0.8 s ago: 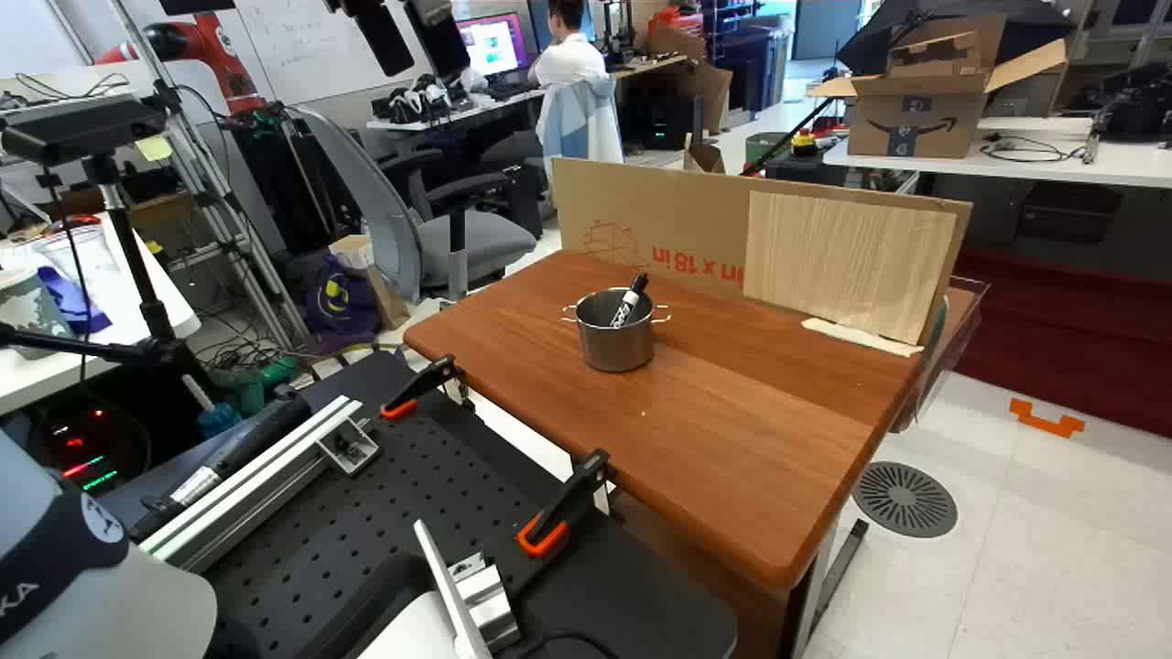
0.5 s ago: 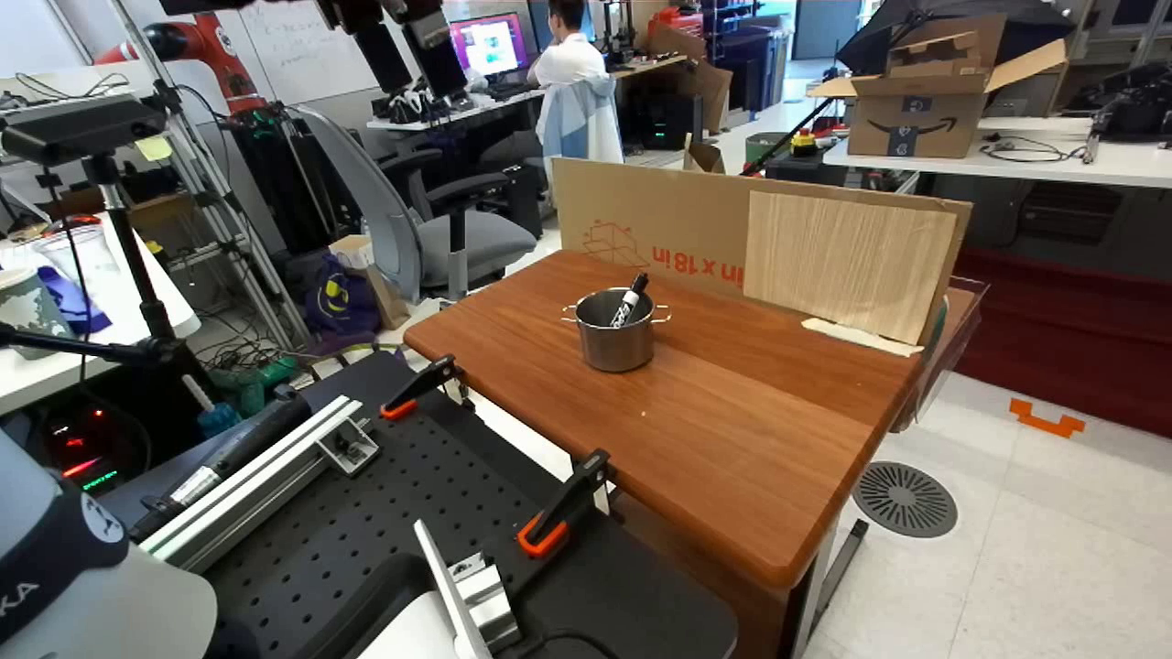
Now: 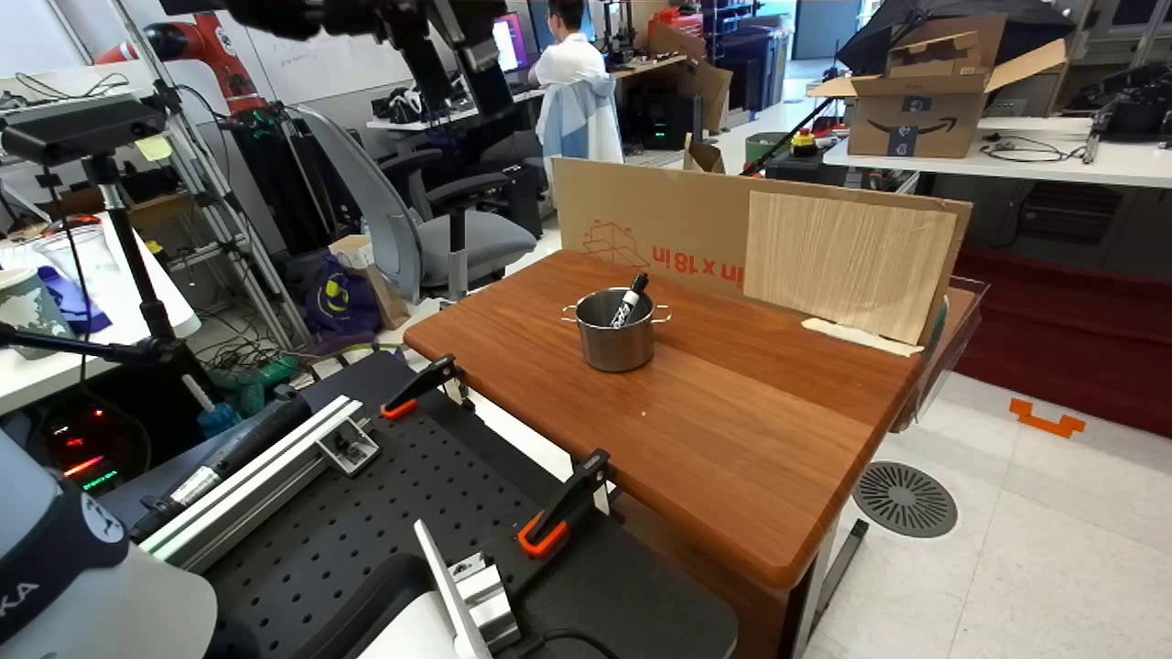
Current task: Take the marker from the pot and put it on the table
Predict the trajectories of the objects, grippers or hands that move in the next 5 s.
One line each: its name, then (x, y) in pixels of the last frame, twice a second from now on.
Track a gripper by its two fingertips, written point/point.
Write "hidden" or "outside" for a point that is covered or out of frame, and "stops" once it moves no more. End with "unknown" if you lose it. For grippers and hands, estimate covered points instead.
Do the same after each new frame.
black and white Expo marker: (624, 309) (624, 309) (624, 309) (624, 309) (624, 309) (624, 309) (625, 309) (626, 308) (638, 280) (672, 241) (701, 235)
gripper: (498, 110)/(445, 102) (586, 196)/(530, 173) (636, 235)/(582, 208) (657, 258)/(605, 234) (656, 276)/(606, 254) (661, 290)/(612, 267) (655, 298)/(625, 283) (649, 291)/(639, 286) (663, 263)/(652, 258) (709, 203)/(699, 198) (737, 216)/(732, 207)

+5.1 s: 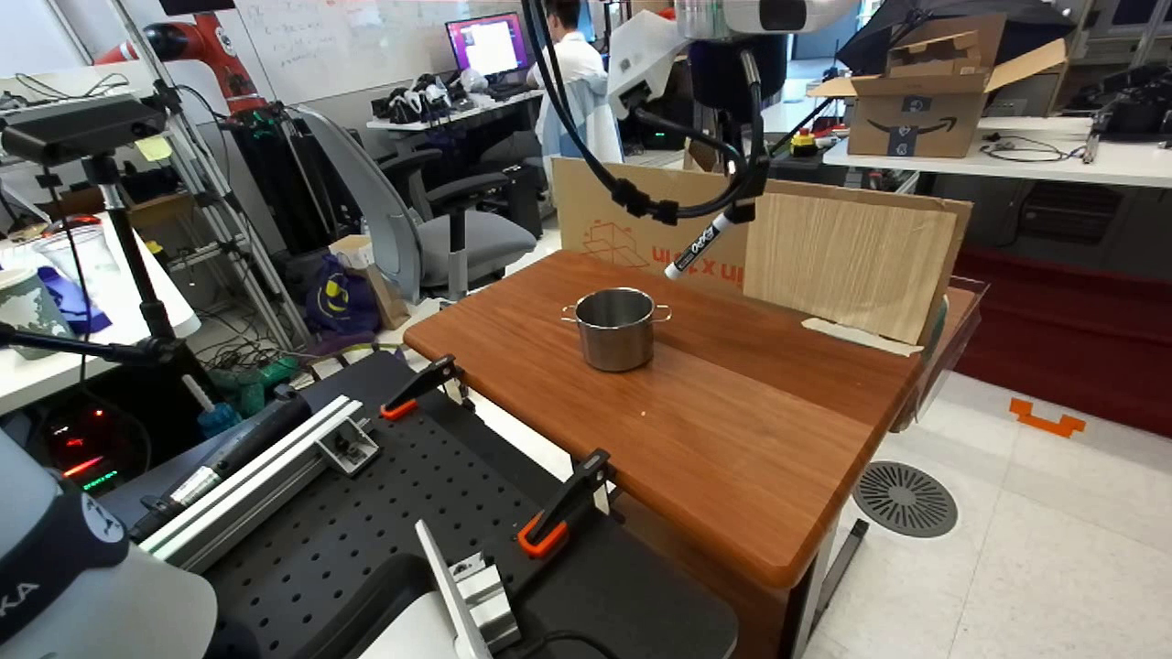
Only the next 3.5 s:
black and white Expo marker: (707, 238) (724, 272) (723, 306) (714, 314) (709, 323) stops
gripper: (744, 220)/(741, 211) (761, 258)/(761, 247) (757, 299)/(758, 289) (752, 315)/(753, 305) (747, 338)/(748, 329) (749, 346)/(753, 318) (751, 355)/(756, 309) (769, 322)/(773, 276)

